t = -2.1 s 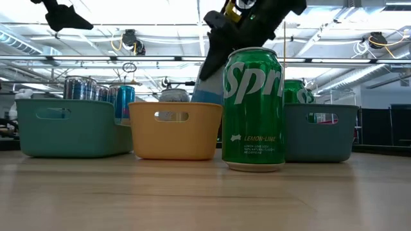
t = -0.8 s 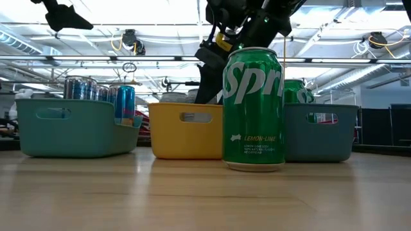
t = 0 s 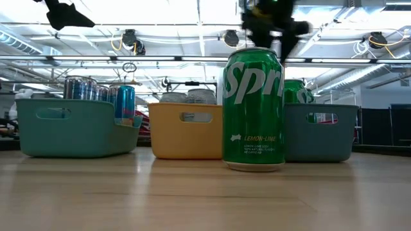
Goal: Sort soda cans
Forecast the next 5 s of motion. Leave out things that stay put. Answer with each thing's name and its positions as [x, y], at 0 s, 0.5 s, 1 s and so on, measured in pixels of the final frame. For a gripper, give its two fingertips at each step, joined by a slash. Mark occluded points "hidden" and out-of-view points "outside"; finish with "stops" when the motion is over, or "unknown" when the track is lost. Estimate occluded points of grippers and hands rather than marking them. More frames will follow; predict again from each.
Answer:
slim silver and blue can: hidden hidden hidden hidden hidden hidden hidden hidden [245, 30] [166, 17] [125, 72]
robot's left gripper: [95, 25]/outside [96, 26]/outside [100, 31]/[100, 8] [105, 40]/[110, 22] stops
robot's right gripper: [259, 70]/[277, 68] [315, 75]/[345, 83] [294, 80]/[315, 90] [274, 99]/[292, 107] [267, 107]/[284, 114] [267, 101]/[283, 109] [271, 115]/[287, 119] [279, 114]/[289, 117] [244, 18]/[252, 30] outside/[177, 8] [111, 45]/[125, 55]

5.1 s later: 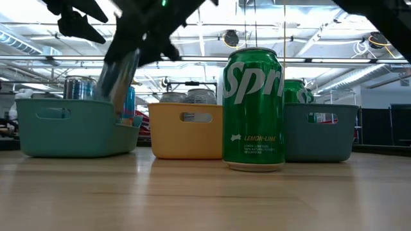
slim silver and blue can: [116, 83] [115, 103] [115, 116] stops
robot's left gripper: [106, 42]/[108, 22] [105, 42]/[106, 21] [105, 42]/[106, 21] [106, 43]/[107, 22] [108, 49]/[111, 31] [111, 63]/[118, 47] [115, 59]/[123, 40] [116, 58]/[123, 40] [118, 57]/[121, 41] [114, 55]/[112, 37] [107, 45]/[87, 25]
robot's right gripper: [110, 57]/[124, 65] [111, 94]/[127, 99] [112, 86]/[130, 92] [165, 51]/[181, 61] [260, 19]/[274, 26] [397, 23]/outside [389, 52]/[398, 60] [385, 56]/[408, 66] [329, 3]/[366, 44] outside/[330, 5] [230, 18]/[278, 45]

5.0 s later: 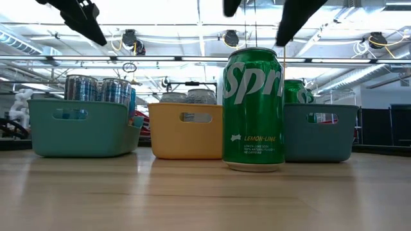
green Sprite can: [253, 110] [251, 110] [255, 100] [265, 44] [312, 13] [336, 53] [329, 86] [322, 103] [317, 117] stops
robot's left gripper: [107, 45]/[87, 25] [99, 41]/[71, 17] [99, 41]/[72, 17] [102, 40]/[77, 17] [109, 32]/[87, 5] [110, 31]/[88, 2] [110, 31]/[88, 2] [110, 31]/[88, 2] [111, 30]/[89, 1] [112, 29]/[86, 4] [112, 29]/[86, 4]
robot's right gripper: [230, 18]/[278, 45] [221, 70]/[272, 80] [222, 83]/[269, 90] [259, 0]/[295, 17] outside [338, 32]/[362, 41] [313, 79]/[334, 87] [312, 68]/[339, 78] outside outside outside

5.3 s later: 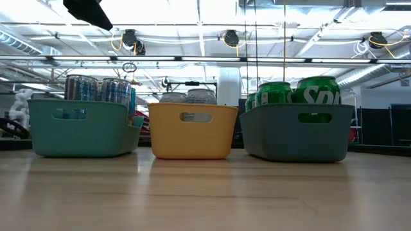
white and blue Spindrift can: hidden [410, 90] [366, 87] [272, 53] [199, 34] [172, 52] [174, 92] [176, 113] [178, 117] [180, 118] [181, 119]
robot's left gripper: [112, 28]/[86, 3] [121, 14]/outside [119, 16]/outside [119, 16]/outside [121, 15]/outside [121, 15]/outside [121, 14]/outside [121, 14]/outside [121, 14]/outside [121, 14]/outside [122, 15]/outside
robot's right gripper: outside outside [358, 60]/[370, 67] [261, 37]/[289, 47] outside [164, 29]/[188, 40] [168, 81]/[192, 86] [171, 106]/[195, 108] [165, 102]/[194, 106] [180, 24]/[212, 43] outside

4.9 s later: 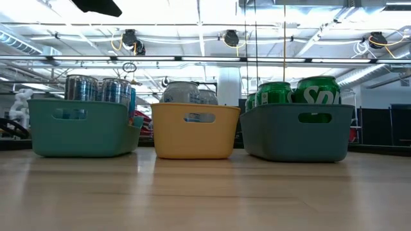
white and blue Spindrift can: hidden hidden hidden hidden hidden hidden [229, 53] [221, 75] [208, 112] [207, 117] [207, 117]
robot's left gripper: [121, 15]/outside [127, 18]/outside [129, 21]/outside [128, 22]/outside [128, 22]/outside [128, 22]/outside [128, 22]/outside [127, 22]/outside [127, 22]/outside [127, 22]/outside [136, 21]/outside
robot's right gripper: outside outside outside outside outside outside [232, 10]/[251, 24] [197, 74]/[219, 83] [192, 105]/[219, 109] [218, 40]/[241, 55] outside/[315, 19]

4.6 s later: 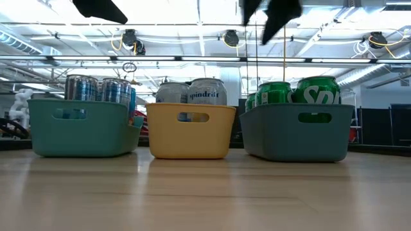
robot's left gripper: [127, 22]/outside [143, 29]/[139, 3] [125, 48]/[120, 27] [111, 66]/[106, 49] [112, 66]/[104, 51] stops
robot's right gripper: [238, 29]/[258, 47] outside/[324, 19] [342, 33]/[341, 48] [327, 22]/[328, 46] [315, 30]/[308, 53] [345, 35]/[320, 59] [351, 43]/[321, 64] stops

